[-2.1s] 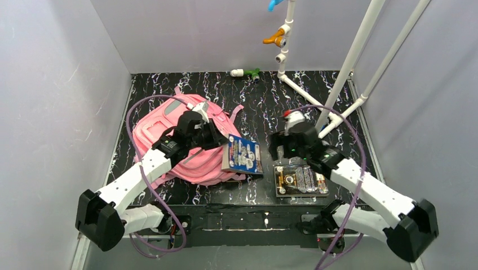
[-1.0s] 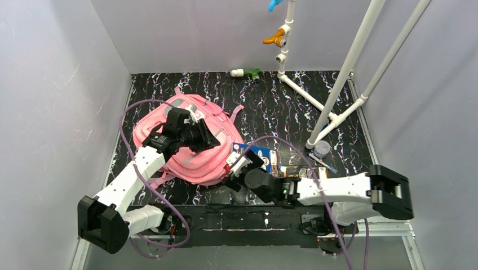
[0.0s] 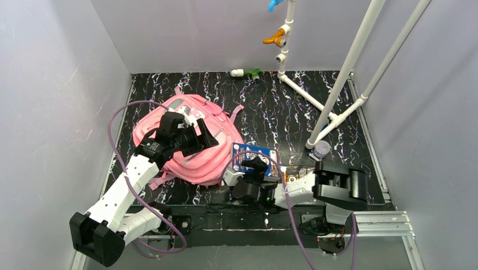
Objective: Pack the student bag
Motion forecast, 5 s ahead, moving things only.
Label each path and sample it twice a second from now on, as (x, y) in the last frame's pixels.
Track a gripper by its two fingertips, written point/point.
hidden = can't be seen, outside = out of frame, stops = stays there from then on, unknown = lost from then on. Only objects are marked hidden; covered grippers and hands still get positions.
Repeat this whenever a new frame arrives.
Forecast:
blue treehouse book: (255, 160) (255, 158) (251, 149) (237, 136) (216, 121) (200, 107) (203, 114) (220, 118) (232, 123) (234, 132) (238, 135)
robot's left gripper: (203, 147)/(217, 143) (198, 146)/(214, 142) (198, 143)/(214, 139) (203, 133)/(219, 135) (178, 135)/(195, 129) (197, 128)/(204, 120) (201, 121)/(202, 120) (222, 126)/(224, 127) (225, 136)/(226, 139) (226, 140)/(227, 142) (230, 142)/(230, 143)
robot's right gripper: (248, 173)/(257, 157) (251, 162)/(254, 158) (252, 154)/(257, 150) (236, 136)/(241, 133) (218, 111)/(219, 112) (205, 102)/(204, 106) (209, 110)/(207, 115) (224, 139)/(230, 134) (243, 152)/(246, 142) (250, 139)/(252, 133) (255, 134)/(252, 133)

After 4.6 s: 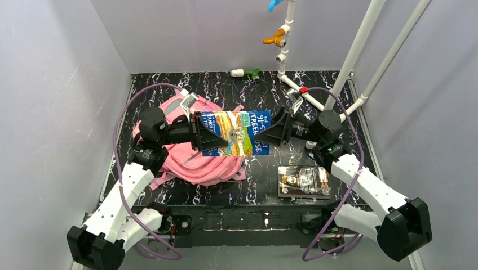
blue treehouse book: (236, 134) (239, 135) (248, 134) (265, 132) (266, 137) (252, 138) (238, 139) (212, 141) (195, 144) (193, 149) hidden
robot's left gripper: (227, 141)/(227, 143) (231, 142)/(231, 143) (207, 131)/(221, 132) (220, 160)/(229, 167) (217, 168)/(220, 171) (209, 146)/(209, 146) (204, 124)/(204, 124) (207, 126)/(207, 126) (207, 127)/(207, 127) (206, 129)/(206, 129) (203, 132)/(203, 132)
robot's right gripper: (253, 136)/(253, 131) (255, 135)/(252, 135) (250, 129)/(252, 129) (272, 135)/(277, 136) (275, 135)/(280, 135) (270, 144)/(274, 144) (246, 137)/(249, 140) (212, 134)/(213, 138) (194, 146)/(201, 152) (207, 156)/(210, 158) (192, 158)/(198, 159)

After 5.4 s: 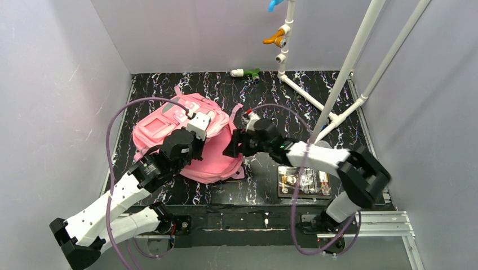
black book: (303, 181) (303, 181) (303, 181) (295, 179) (282, 177) (275, 172) (272, 165) (274, 166) (275, 165) (274, 162) (271, 162)
robot's left gripper: (204, 138)/(204, 138) (226, 148)/(240, 157) (255, 165)/(269, 175) (256, 163)/(273, 175) (249, 171)/(265, 178) (257, 167)/(257, 168) (253, 141)/(253, 141) (233, 137)/(239, 137) (213, 133)/(224, 135) (222, 135)/(235, 136) (244, 146)/(254, 134)
robot's right gripper: (223, 153)/(236, 151) (291, 157)/(312, 164) (322, 162)/(338, 179) (309, 166)/(323, 181) (289, 166)/(302, 177) (288, 169)/(303, 177) (279, 161)/(300, 162) (258, 178)/(270, 160) (259, 171)/(263, 164) (262, 155)/(262, 155) (260, 150)/(260, 150)

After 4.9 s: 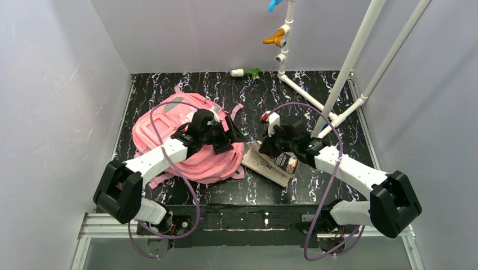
black book: (271, 162) (271, 162) (272, 161) (264, 134) (249, 119) (239, 118) (240, 116) (247, 115) (270, 118) (281, 133) (278, 139)
robot's left gripper: (235, 147)/(247, 141) (249, 151)/(257, 137) (260, 145)/(260, 144) (260, 124)/(261, 124) (220, 104)/(221, 104) (219, 111)/(219, 111) (219, 103)/(220, 103) (220, 102)/(220, 102) (201, 138)/(220, 143) (216, 160)/(227, 170) (219, 162)/(224, 167)
robot's right gripper: (260, 150)/(260, 150) (260, 150)/(260, 150) (263, 149)/(264, 148) (266, 133)/(286, 125) (256, 123)/(272, 117) (251, 122)/(255, 113) (249, 127)/(248, 123) (252, 124)/(250, 123) (275, 124)/(279, 125) (283, 139)/(287, 139) (279, 143)/(283, 143)

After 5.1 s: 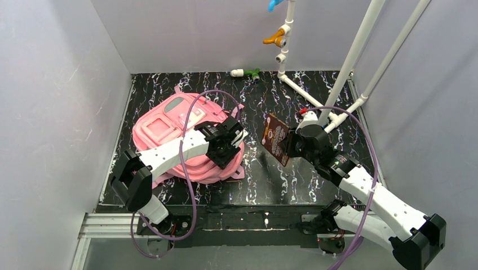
pink backpack: (187, 138) (188, 139) (188, 140) (188, 141) (189, 140) (189, 139) (189, 139) (189, 139) (187, 137) (187, 131) (190, 129)
black book: (277, 139) (261, 139) (243, 139) (225, 139) (217, 137) (211, 135) hidden hidden hidden hidden hidden
robot's left gripper: (219, 162)/(223, 167) (216, 156)/(216, 156) (199, 131)/(199, 131) (202, 131)/(202, 131) (205, 133)/(205, 133) (205, 133)/(205, 133) (205, 134)/(205, 134) (205, 134)/(205, 134) (214, 133)/(214, 133) (218, 133)/(218, 133) (214, 122)/(229, 116)
robot's right gripper: (279, 143)/(284, 143) (277, 146)/(282, 145) (256, 143)/(260, 143) (229, 137)/(231, 140) (199, 118)/(201, 122) (212, 134)/(218, 139) (200, 126)/(209, 130) (205, 134)/(209, 135) (225, 150)/(238, 145) (227, 169)/(239, 157) (217, 166)/(232, 154)

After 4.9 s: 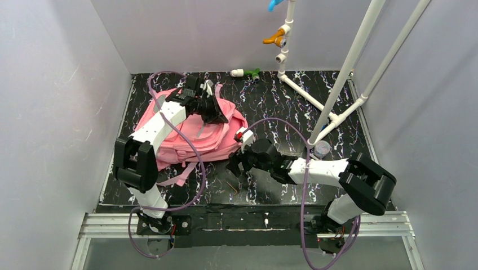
robot's left gripper: (227, 121)/(227, 121) (176, 121)/(197, 117) (163, 126)/(185, 123) (162, 128)/(186, 124) (155, 141)/(177, 131) (171, 156)/(175, 152) (160, 149)/(160, 149) (149, 154)/(165, 144) (202, 151)/(217, 156) (222, 158)/(224, 159) (216, 156)/(216, 156)
robot's right gripper: (226, 166)/(238, 154) (194, 169)/(206, 161) (187, 166)/(197, 161) (183, 164)/(191, 161) (193, 164)/(193, 163) (197, 169)/(198, 169) (226, 163)/(226, 163) (232, 161)/(232, 161) (228, 163)/(228, 163) (230, 165)/(230, 165) (242, 151)/(242, 151)

